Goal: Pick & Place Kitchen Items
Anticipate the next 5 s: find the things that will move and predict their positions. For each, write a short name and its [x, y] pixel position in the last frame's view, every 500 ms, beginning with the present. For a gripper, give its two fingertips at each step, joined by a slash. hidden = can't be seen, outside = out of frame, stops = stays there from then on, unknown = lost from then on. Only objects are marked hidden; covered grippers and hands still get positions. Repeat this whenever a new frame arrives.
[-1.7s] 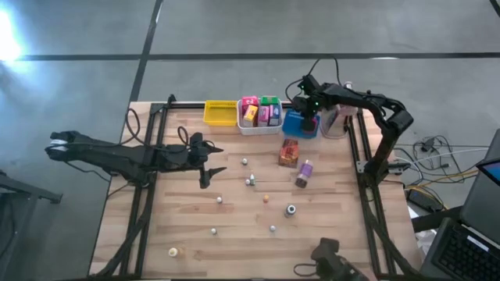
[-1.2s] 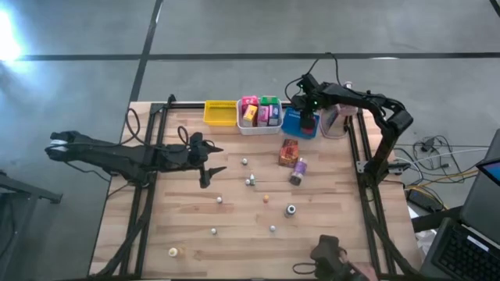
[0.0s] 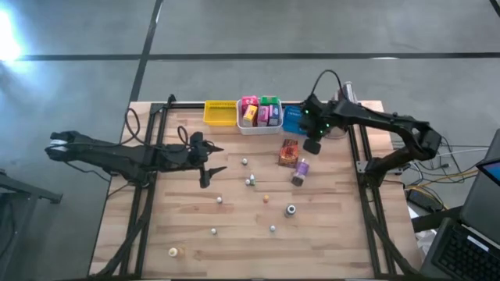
robot's right gripper: [307, 137]/[307, 137] [310, 138]/[310, 138] [308, 131]/[308, 131] [305, 128]/[305, 128] [293, 129]/[293, 129] [292, 135]/[292, 134] [293, 143]/[293, 143] [293, 149]/[290, 145] [302, 160]/[295, 151] [303, 174]/[294, 165] [299, 184]/[290, 177]

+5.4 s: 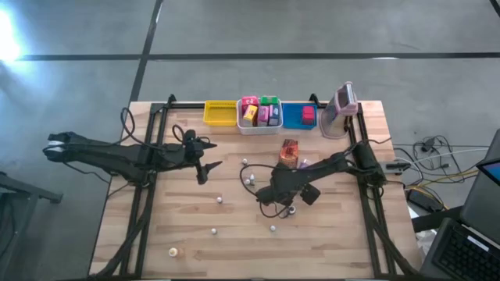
robot's right gripper: [305, 185]/[292, 175] [302, 186]/[288, 176] [303, 185]/[292, 177] [301, 184]/[293, 178] [298, 179]/[291, 171] [280, 147]/[280, 136] [284, 110]/[289, 102] [287, 104]/[294, 98] [288, 102]/[296, 96] [280, 108]/[286, 102] [280, 111]/[287, 104]

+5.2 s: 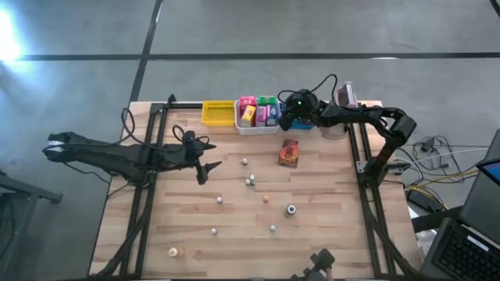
red-brown carton: [288, 153] [288, 153] [288, 153] [288, 153] hidden [288, 153] [288, 153] [289, 153] [291, 153] [292, 152] [282, 133]
robot's left gripper: [216, 146]/[222, 161] [216, 146]/[222, 161] [216, 146]/[222, 161] [216, 146]/[222, 161] [216, 146]/[222, 160] [216, 146]/[222, 161] [216, 146]/[222, 161] [216, 146]/[222, 161] [216, 146]/[222, 161] [216, 146]/[222, 161] [222, 140]/[228, 153]
robot's right gripper: [279, 111]/[288, 103] [277, 103]/[286, 92] [295, 149]/[295, 137] [308, 166]/[301, 157] [305, 163]/[291, 155] [296, 157]/[280, 151] [299, 147]/[286, 141] [297, 147]/[285, 143] [295, 147]/[288, 144] [291, 151]/[288, 149] [279, 137]/[279, 135]

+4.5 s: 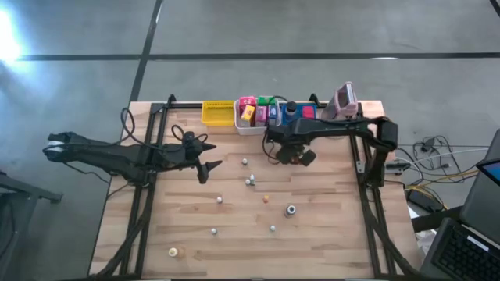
red-brown carton: [292, 152] [282, 133] [273, 113] [272, 130] [271, 147] [270, 160] [270, 161] [268, 160] [261, 153] [254, 143] [248, 135]
robot's left gripper: [216, 146]/[222, 161] [222, 140]/[228, 153] [240, 130]/[247, 148] [247, 137]/[244, 157] [265, 144]/[258, 164] [272, 151]/[263, 170] [270, 157]/[267, 164] [266, 160]/[266, 160] [255, 142]/[255, 142] [246, 135]/[246, 135] [241, 127]/[241, 127]
robot's right gripper: [291, 151]/[288, 149] [279, 137]/[279, 135] [264, 109]/[265, 106] [262, 154]/[261, 151] [263, 162]/[262, 159] [263, 162]/[262, 160] [263, 162]/[262, 160] [264, 163]/[262, 157] [282, 159]/[280, 146] [287, 155]/[286, 145] [271, 145]/[270, 138]

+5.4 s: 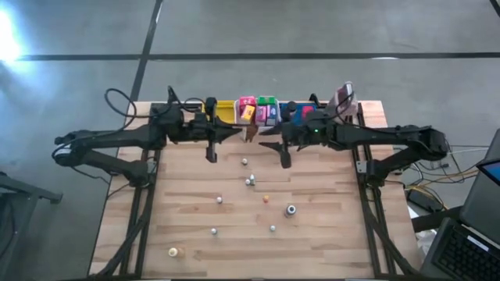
red-brown carton: [249, 133] [249, 133] [248, 137] [248, 134] [248, 133] [248, 133] [247, 133] [246, 133] [245, 135] [249, 140] [250, 143]
robot's right gripper: [259, 142]/[259, 134] [255, 136]/[256, 131] [254, 141]/[254, 138] [254, 145]/[254, 139] [254, 140]/[254, 136] [254, 138]/[254, 134] [249, 138]/[249, 138] [251, 139]/[251, 139] [257, 135]/[257, 134] [260, 134]/[262, 122] [261, 141]/[262, 126]

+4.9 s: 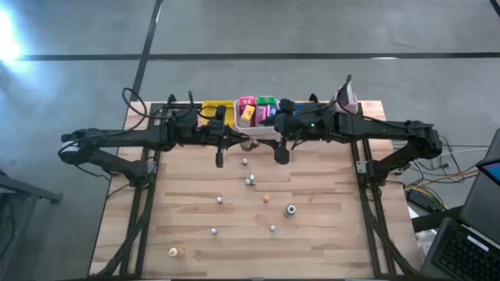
red-brown carton: [250, 144] [251, 140] [255, 140] [260, 137] [266, 129] [273, 122] [281, 124] [291, 141] [297, 153] stops
robot's left gripper: [249, 137]/[249, 137] [249, 134]/[249, 134] [255, 134]/[255, 134] [256, 135]/[256, 135] [255, 133]/[255, 137] [237, 113]/[240, 128] [235, 119]/[239, 133] [236, 117]/[239, 132] [236, 118]/[239, 132] [249, 133]/[250, 146] [264, 136]/[264, 149]
robot's right gripper: [257, 140]/[259, 124] [263, 141]/[263, 127] [256, 142]/[257, 127] [258, 135]/[258, 130] [260, 130]/[260, 130] [277, 116]/[277, 116] [284, 115]/[284, 115] [292, 112]/[292, 112] [296, 117]/[296, 117] [303, 143]/[304, 143] [303, 157]/[306, 150]

